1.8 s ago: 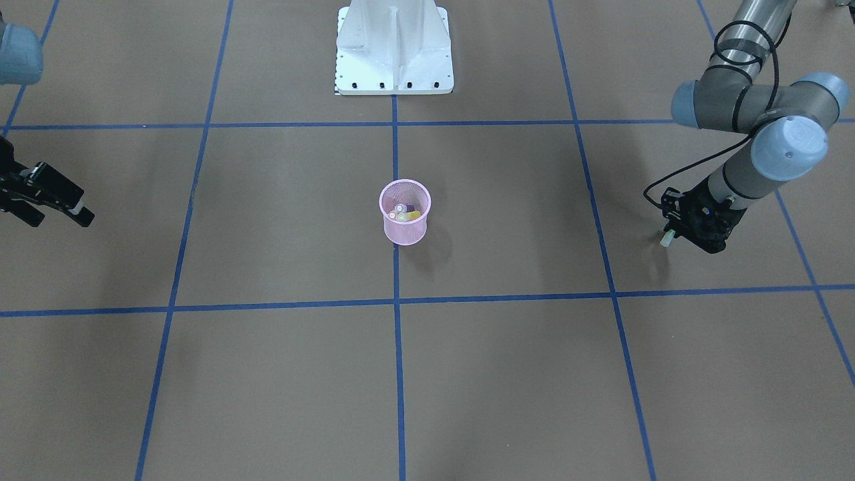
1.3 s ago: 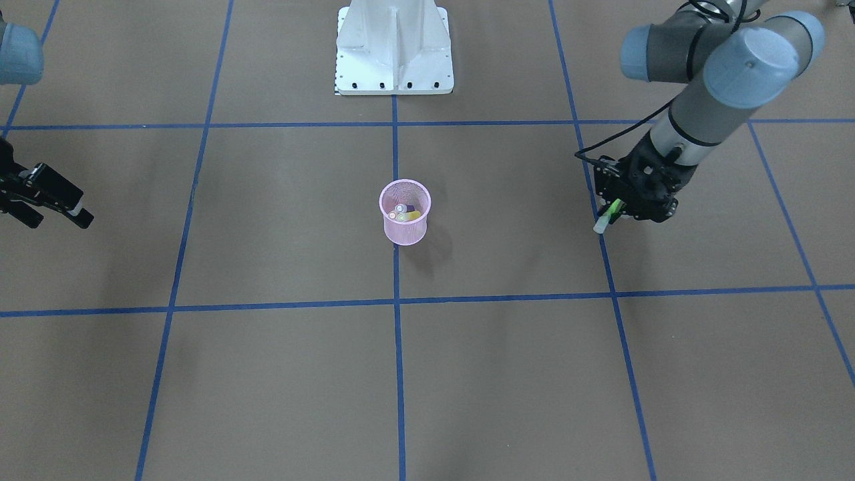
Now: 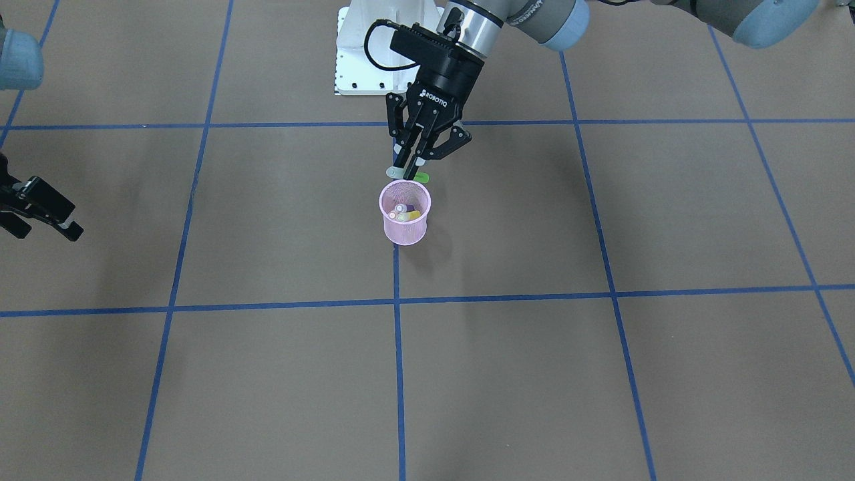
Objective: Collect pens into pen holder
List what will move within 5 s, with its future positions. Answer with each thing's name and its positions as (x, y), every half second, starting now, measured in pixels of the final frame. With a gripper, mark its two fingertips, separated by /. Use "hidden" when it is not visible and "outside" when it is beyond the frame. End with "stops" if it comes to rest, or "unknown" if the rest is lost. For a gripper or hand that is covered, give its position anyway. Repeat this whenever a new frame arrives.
green highlighter pen: (407, 175) (405, 177) (402, 180) (400, 183) (401, 193) stops
robot's left gripper: (405, 179)/(397, 173) (405, 182)/(397, 178) (400, 183)/(392, 179) (398, 188)/(390, 184) (412, 188)/(379, 170) (498, 186)/(457, 166) (667, 204)/(622, 185) (841, 207)/(788, 190) outside outside outside
robot's right gripper: (79, 237)/(30, 235) (77, 240)/(28, 237) (76, 241)/(28, 239) (76, 241)/(28, 239) (76, 241)/(28, 238) (65, 246)/(16, 242) (49, 246)/outside outside outside outside outside

